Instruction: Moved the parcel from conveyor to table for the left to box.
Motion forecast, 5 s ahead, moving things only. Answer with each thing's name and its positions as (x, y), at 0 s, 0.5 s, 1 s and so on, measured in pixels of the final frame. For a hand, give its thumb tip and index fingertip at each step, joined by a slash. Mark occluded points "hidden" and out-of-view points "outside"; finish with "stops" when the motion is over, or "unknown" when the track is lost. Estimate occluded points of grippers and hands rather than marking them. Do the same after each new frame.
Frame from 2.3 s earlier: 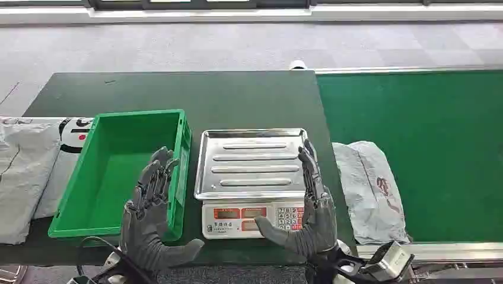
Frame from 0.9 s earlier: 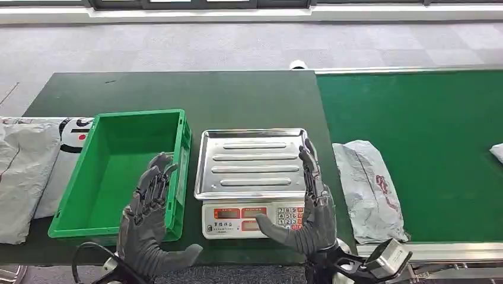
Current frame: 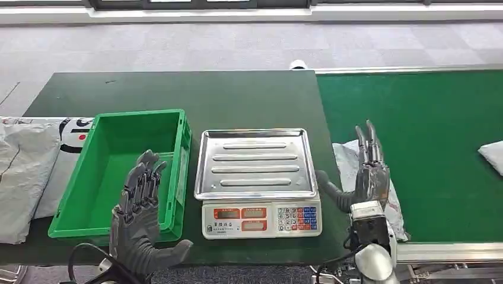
crumpled grey mailer bag: (369, 192) (369, 192) (369, 192) (369, 192) (369, 192) (370, 193) (370, 194) (370, 197) (372, 189) (380, 142) (391, 125)
flat grey mailer with red logo: (495, 160) (494, 164) (492, 168) (491, 171) (490, 174) (488, 178) (486, 182) (484, 186) (481, 189) (478, 191) (472, 192)
left robot hand: (189, 243)/(164, 163) (193, 249)/(167, 168) (191, 251)/(164, 168) (185, 248)/(154, 167) (178, 246)/(145, 166) (178, 243)/(142, 164) (180, 242)/(143, 163) (182, 242)/(146, 163) (180, 242)/(144, 164) (171, 247)/(132, 170) (168, 246)/(127, 170)
right robot hand: (318, 173)/(358, 127) (388, 169)/(418, 137) (394, 173)/(427, 149) (378, 180)/(407, 156) (362, 187)/(387, 162) (363, 195)/(379, 166) (368, 199)/(372, 171) (370, 201)/(370, 179) (373, 191)/(374, 173) (379, 152)/(388, 137) (392, 146)/(406, 129)

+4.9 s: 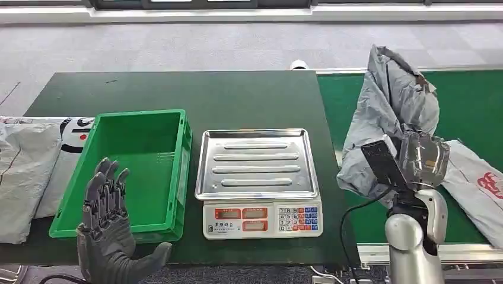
crumpled grey mailer bag: (390, 126) (387, 120) (314, 137) (258, 153) (259, 161) (265, 165) stops
flat grey mailer with red logo: (474, 192) (468, 193) (462, 193) (456, 194) (449, 194) (443, 194) (438, 194) (432, 194) (426, 194) (419, 194) (413, 195)
left robot hand: (168, 246)/(127, 170) (170, 246)/(129, 170) (180, 239)/(142, 161) (188, 230)/(154, 152) (192, 227)/(159, 147) (195, 224)/(164, 147) (201, 217)/(170, 145) (216, 191)/(180, 128) (227, 176)/(189, 116) (252, 160)/(235, 105) (268, 165)/(262, 122)
right robot hand: (391, 147)/(405, 129) (390, 143)/(404, 126) (321, 151)/(330, 134) (267, 160)/(272, 142) (264, 162)/(267, 135) (269, 158)/(282, 118) (286, 146)/(323, 111) (327, 138)/(420, 120) (354, 140)/(489, 137) (329, 140)/(477, 125) (308, 139)/(449, 115)

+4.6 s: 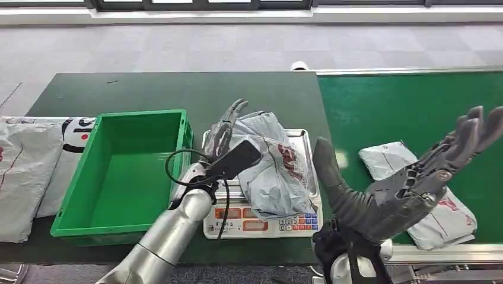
crumpled grey mailer bag: (266, 166) (266, 166) (268, 168) (270, 169) (238, 150) (207, 131) (181, 119) (155, 126) (129, 139) (134, 150) (150, 165)
flat grey mailer with red logo: (418, 195) (411, 195) (404, 195) (397, 195) (392, 196) (386, 196) (381, 196) (377, 196) (374, 196) stops
white mailer with red and black print: hidden hidden hidden (500, 171) (499, 168) (497, 166) (495, 165) (494, 168) (492, 170) (491, 173) (489, 175)
left robot hand: (258, 156)/(246, 103) (271, 167)/(267, 126) (282, 176)/(283, 149) (278, 173)/(275, 160) (249, 153)/(241, 142) (220, 132)/(206, 123) (195, 120)/(179, 112) (170, 126)/(153, 118) (144, 135)/(128, 130) (142, 141)/(119, 126) (143, 149)/(104, 115)
right robot hand: (322, 140)/(472, 122) (305, 139)/(443, 114) (291, 136)/(422, 105) (293, 130)/(429, 97) (292, 139)/(420, 108) (292, 148)/(410, 119) (291, 155)/(402, 127) (291, 159)/(398, 133) stops

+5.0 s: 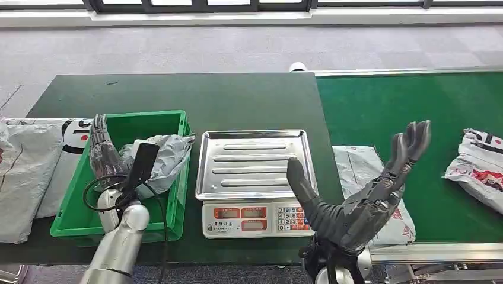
flat grey mailer with red logo: (373, 196) (373, 196) (373, 196) (373, 196) (372, 196) (370, 196) (369, 197) (368, 197) (373, 196) (382, 190) (418, 154)
white mailer with red and black print: (489, 175) (487, 178) (484, 180) (481, 183) (478, 185) (475, 187) (471, 188) (465, 190) (459, 191) (454, 192) (448, 192)
left robot hand: (143, 149)/(104, 115) (114, 150)/(54, 142) (105, 155)/(35, 153) (106, 160)/(36, 153) (101, 161)/(30, 152) (99, 160)/(27, 150) (101, 159)/(28, 149) (102, 158)/(29, 147) (100, 160)/(25, 149) (93, 164)/(16, 154) (84, 170)/(6, 167)
right robot hand: (293, 161)/(398, 135) (320, 149)/(376, 109) (359, 155)/(396, 114) (385, 176)/(425, 140) (376, 187)/(413, 154) (366, 203)/(397, 171) (365, 221)/(388, 188) (364, 225)/(380, 195) (370, 223)/(380, 198) (380, 214)/(390, 192) (413, 186)/(429, 165)

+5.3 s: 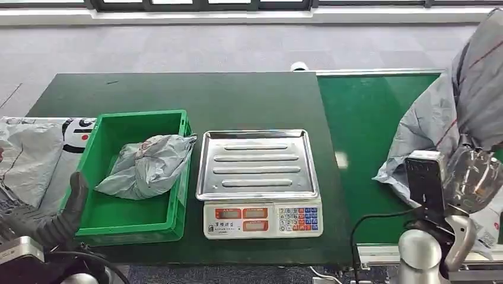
flat grey mailer with red logo: (450, 122) (367, 107) (265, 130) (256, 139) (263, 161) stops
white mailer with red and black print: (444, 192) (438, 192) (431, 192) (424, 192) (417, 192) (410, 192) (404, 192) (399, 192) stops
left robot hand: (78, 174)/(0, 177) (87, 170)/(10, 167) (106, 164)/(31, 154) (108, 161)/(34, 150) (107, 161)/(33, 149) (126, 159)/(58, 141) (183, 158)/(135, 120) (249, 160)/(224, 104) (272, 169)/(259, 125) (283, 176)/(278, 153) (281, 177)/(276, 162)
right robot hand: (443, 162)/(463, 141) (356, 155)/(368, 134) (271, 163)/(279, 141) (264, 163)/(270, 136) (260, 166)/(260, 122) (285, 150)/(320, 120) (324, 136)/(418, 143) (344, 132)/(490, 167) (318, 131)/(465, 129) (304, 131)/(426, 115) (298, 132)/(408, 112)

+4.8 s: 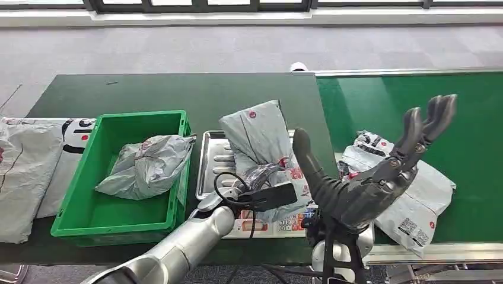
flat grey mailer with red logo: (266, 159) (259, 155) (178, 94) (136, 112) (135, 145) (141, 160) stops
left robot hand: (284, 180)/(282, 165) (277, 172)/(266, 158) (196, 118)/(171, 103) (157, 123)/(128, 111) (160, 149)/(140, 139) (155, 158)/(120, 131) (138, 161)/(100, 135) (119, 164)/(82, 144) (93, 175)/(65, 149) (89, 187)/(48, 153) (86, 195)/(39, 155)
right robot hand: (299, 132)/(413, 111) (296, 133)/(401, 113) (297, 137)/(396, 118) (301, 143)/(405, 127) (304, 146)/(408, 131) (301, 149)/(397, 134) (317, 144)/(402, 122) (339, 137)/(413, 106) (357, 143)/(413, 106) (368, 170)/(404, 135) (374, 186)/(398, 152)

